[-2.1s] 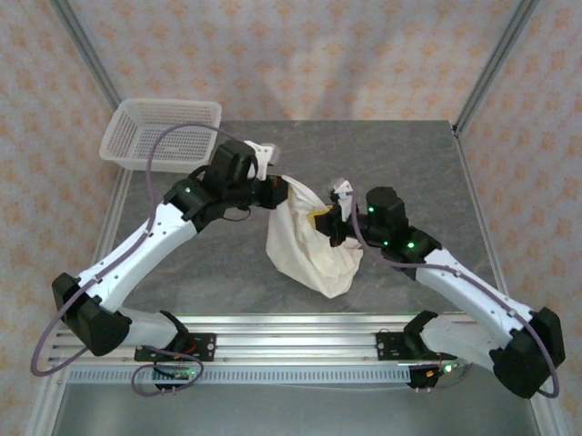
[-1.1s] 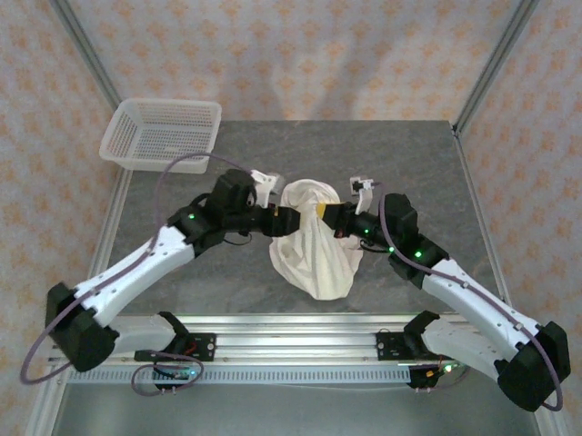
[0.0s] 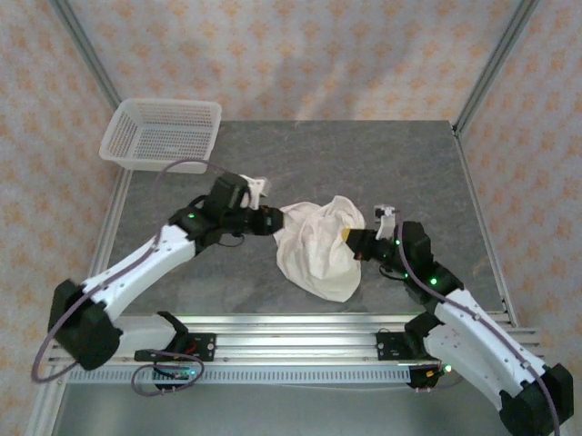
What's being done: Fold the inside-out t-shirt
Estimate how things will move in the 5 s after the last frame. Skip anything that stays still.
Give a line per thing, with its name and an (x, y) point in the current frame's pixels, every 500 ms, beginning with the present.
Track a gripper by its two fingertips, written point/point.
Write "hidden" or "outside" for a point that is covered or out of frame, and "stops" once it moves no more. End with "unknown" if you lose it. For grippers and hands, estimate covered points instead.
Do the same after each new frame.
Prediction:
white t-shirt: (320, 247) (319, 248) (315, 244) (311, 240) (307, 238) (308, 238) (309, 238) (310, 237) (308, 237) (305, 234) (301, 235)
robot's left gripper: (276, 219)/(284, 220) (307, 220)/(311, 220) (298, 187)/(298, 187) (297, 201)/(297, 201) (281, 198)/(283, 198) (253, 202)/(268, 204) (294, 246)/(315, 251) (312, 219)/(313, 220) (297, 216)/(297, 216) (281, 208)/(282, 208) (266, 192)/(274, 191)
robot's right gripper: (346, 231)/(346, 231) (343, 234)/(344, 234) (354, 253)/(363, 252) (319, 231)/(334, 222) (323, 220)/(323, 220) (331, 210)/(331, 210) (333, 204)/(333, 204) (357, 203)/(358, 203) (327, 234)/(341, 227) (331, 236)/(333, 234) (316, 217)/(316, 217)

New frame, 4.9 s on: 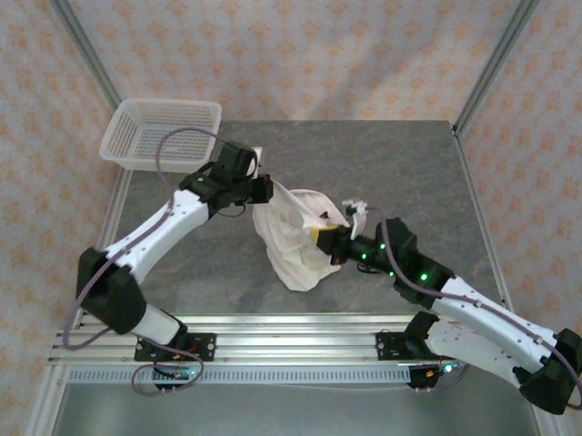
white t-shirt: (299, 234) (306, 240) (308, 241) (309, 239) (307, 240) (306, 240) (305, 242) (307, 243) (309, 243) (308, 239) (305, 241)
robot's left gripper: (267, 188)/(269, 188) (257, 190)/(272, 198) (290, 219)/(303, 230) (305, 209)/(305, 209) (298, 201)/(298, 201) (295, 201)/(295, 201) (284, 203)/(284, 203) (251, 202)/(264, 205) (294, 234)/(303, 242) (304, 217)/(304, 217) (303, 217)/(303, 217)
robot's right gripper: (313, 231)/(313, 231) (317, 202)/(317, 202) (310, 199)/(310, 199) (324, 188)/(324, 188) (339, 200)/(352, 202) (312, 234)/(324, 227) (311, 233)/(311, 233) (322, 219)/(322, 219) (319, 215)/(319, 215) (340, 211)/(347, 213) (329, 236)/(346, 229)

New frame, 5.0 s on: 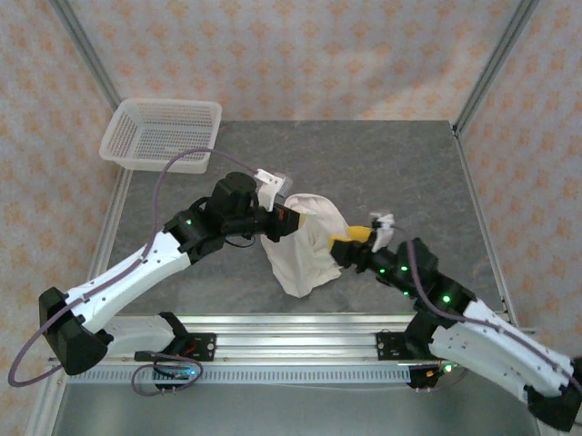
white t-shirt: (305, 241) (300, 240) (302, 245) (306, 250) (307, 251) (307, 252) (305, 253) stops
robot's left gripper: (303, 217)/(303, 217) (287, 202)/(287, 202) (255, 205)/(273, 207) (286, 229)/(296, 235) (313, 232)/(316, 235) (315, 223)/(315, 223) (320, 217)/(320, 217) (296, 194)/(296, 194) (271, 192)/(284, 192) (287, 230)/(305, 230) (283, 209)/(283, 209)
robot's right gripper: (331, 236)/(347, 229) (318, 234)/(318, 234) (315, 224)/(315, 224) (319, 219)/(319, 219) (319, 220)/(319, 220) (334, 220)/(342, 219) (325, 245)/(339, 232) (307, 242)/(307, 242) (314, 237)/(314, 237) (314, 235)/(314, 235) (325, 257)/(331, 254)

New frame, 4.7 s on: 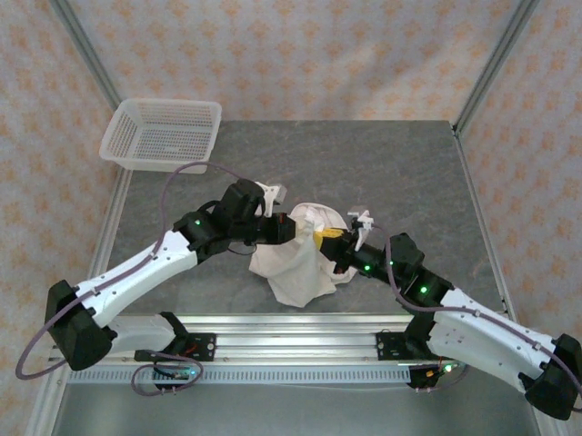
white t-shirt: (302, 254) (301, 255) (300, 257) (302, 256) (302, 255) (302, 256) (305, 255) (315, 255) (320, 249) (314, 233) (308, 217)
robot's left gripper: (297, 230)/(297, 230) (282, 209)/(282, 209) (284, 213)/(284, 213) (270, 220)/(270, 220) (268, 221)/(268, 221) (274, 225)/(274, 225) (252, 211)/(275, 218) (247, 217)/(277, 218) (244, 221)/(274, 220) (233, 231)/(262, 229) (209, 207)/(239, 204)
robot's right gripper: (316, 233)/(316, 233) (328, 266)/(338, 260) (296, 231)/(319, 210) (316, 231)/(329, 227) (338, 250)/(344, 248) (287, 236)/(299, 221) (333, 222)/(333, 222) (406, 230)/(426, 237) (307, 207)/(334, 209) (306, 211)/(306, 211) (313, 162)/(313, 162)

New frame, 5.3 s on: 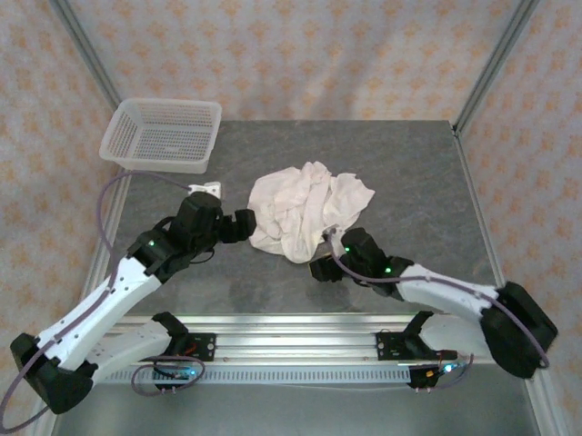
white t-shirt: (304, 208) (304, 208) (303, 206) (309, 208) (312, 206) (305, 177) (300, 183) (277, 224) (274, 232) (276, 232) (271, 230)
robot's left gripper: (220, 218)/(250, 216) (259, 221)/(284, 219) (263, 203)/(263, 203) (216, 174)/(216, 174) (191, 160)/(191, 160) (167, 119)/(167, 119) (183, 156)/(183, 156) (192, 198)/(192, 198) (160, 184)/(181, 165) (217, 228)/(239, 226) (254, 248)/(283, 266)
robot's right gripper: (311, 264)/(323, 257) (317, 219)/(339, 223) (330, 214)/(330, 214) (380, 183)/(380, 183) (375, 162)/(375, 162) (399, 79)/(399, 79) (346, 102)/(346, 102) (320, 195)/(342, 195) (310, 270)/(326, 254) (298, 253)/(298, 253) (298, 237)/(298, 237)

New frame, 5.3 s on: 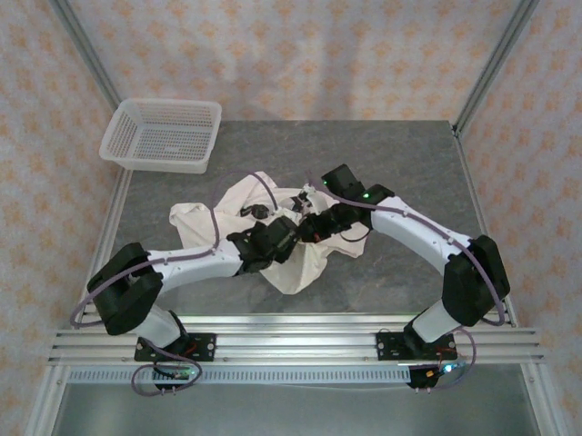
white t-shirt: (268, 229) (275, 233) (282, 238) (284, 239) (281, 238) (279, 237) (277, 237) (280, 238) stops
robot's left gripper: (266, 229)/(287, 239) (304, 239)/(304, 239) (299, 229)/(299, 229) (275, 223)/(275, 223) (235, 225)/(256, 225) (268, 236)/(275, 242) (281, 230)/(289, 235) (293, 225)/(293, 225) (294, 224)/(294, 224) (293, 222)/(293, 222) (273, 214)/(273, 214)
robot's right gripper: (299, 237)/(299, 237) (331, 223)/(341, 222) (301, 248)/(323, 241) (294, 244)/(295, 244) (299, 234)/(299, 234) (303, 225)/(303, 225) (300, 226)/(301, 226) (322, 213)/(323, 213) (326, 242)/(338, 232) (301, 243)/(309, 235) (302, 236)/(302, 236)

